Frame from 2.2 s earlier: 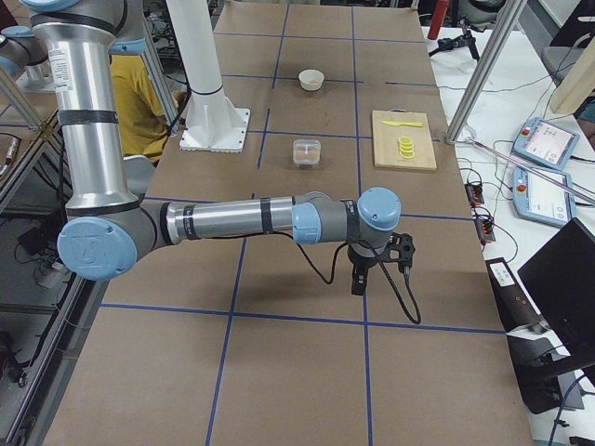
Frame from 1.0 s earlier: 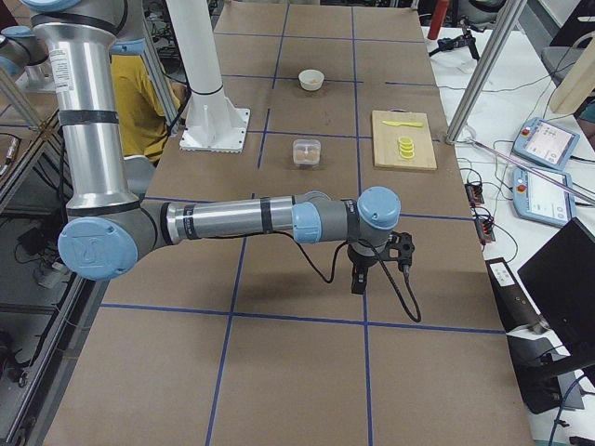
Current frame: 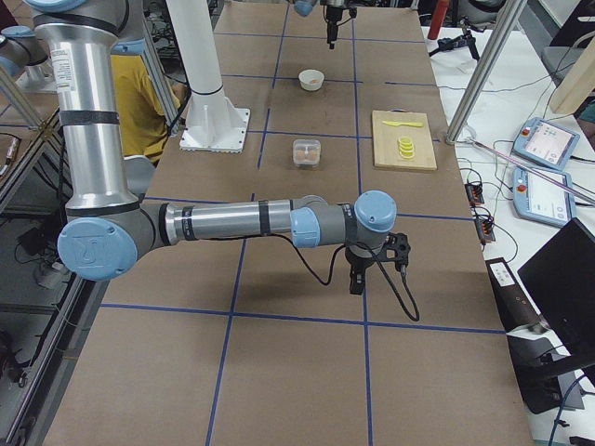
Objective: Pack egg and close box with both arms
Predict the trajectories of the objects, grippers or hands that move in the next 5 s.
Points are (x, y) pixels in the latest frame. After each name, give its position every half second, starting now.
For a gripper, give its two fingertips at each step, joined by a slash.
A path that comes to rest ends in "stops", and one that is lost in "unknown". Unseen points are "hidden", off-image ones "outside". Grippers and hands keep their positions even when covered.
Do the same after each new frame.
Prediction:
robot's left gripper: (328, 45)/(331, 50) (317, 55)/(322, 60) (312, 70)/(316, 76) (311, 73)/(315, 79) (310, 75)/(314, 80) (310, 77)/(314, 82) (310, 78)/(313, 84) (311, 81)/(314, 86) (311, 82)/(314, 87) (311, 80)/(313, 84) (308, 71)/(311, 74)

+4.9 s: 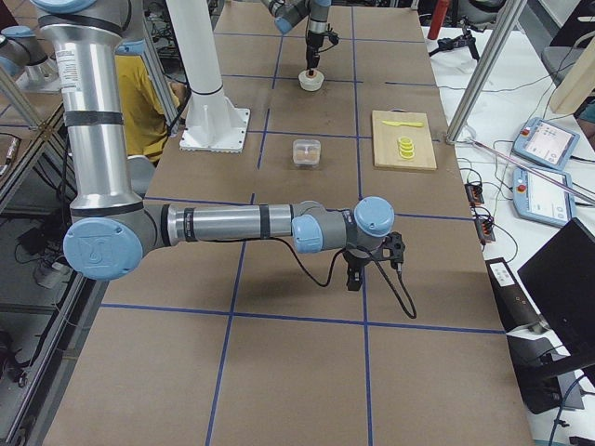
brown egg: (311, 73) (317, 75) (313, 98) (309, 120) (307, 138) (307, 140) (309, 146) (311, 151) (311, 154) (311, 154) hidden
robot's left gripper: (308, 73)/(310, 76) (314, 75)/(316, 78) (315, 103)/(316, 107) (305, 127)/(306, 131) (303, 138)/(302, 142) (302, 137)/(302, 141) (302, 137)/(302, 141) (302, 136)/(301, 141) (302, 132)/(302, 140) (303, 125)/(302, 134) (322, 94)/(320, 101)
robot's right gripper: (350, 255)/(351, 285) (351, 252)/(352, 282) (351, 251)/(352, 281) (350, 248)/(353, 278) (349, 247)/(352, 276) (348, 247)/(351, 276) (348, 247)/(351, 276) (347, 247)/(351, 276) (347, 247)/(351, 276) (347, 238)/(350, 266) (338, 206)/(337, 224)

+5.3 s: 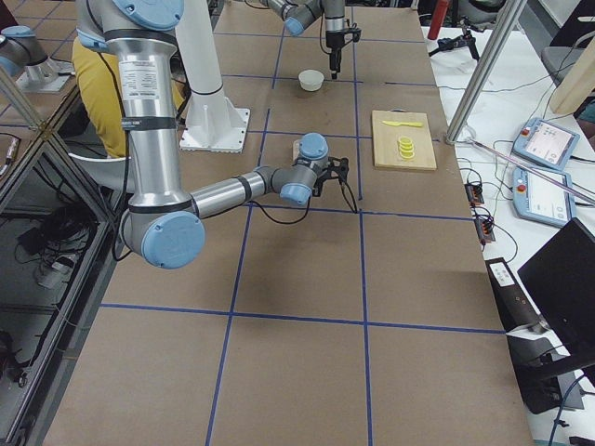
robot's left gripper: (337, 74)/(334, 81) (345, 63)/(341, 70) (352, 53)/(346, 61) (355, 23)/(348, 31) outside/(346, 3) outside outside outside outside outside outside
robot's right gripper: (320, 185)/(320, 192) (316, 139)/(316, 139) (321, 118)/(321, 118) (336, 161)/(335, 169) (337, 226)/(339, 251) (330, 257)/(334, 286) (326, 264)/(330, 294) (325, 260)/(328, 290) (323, 257)/(327, 286) stops

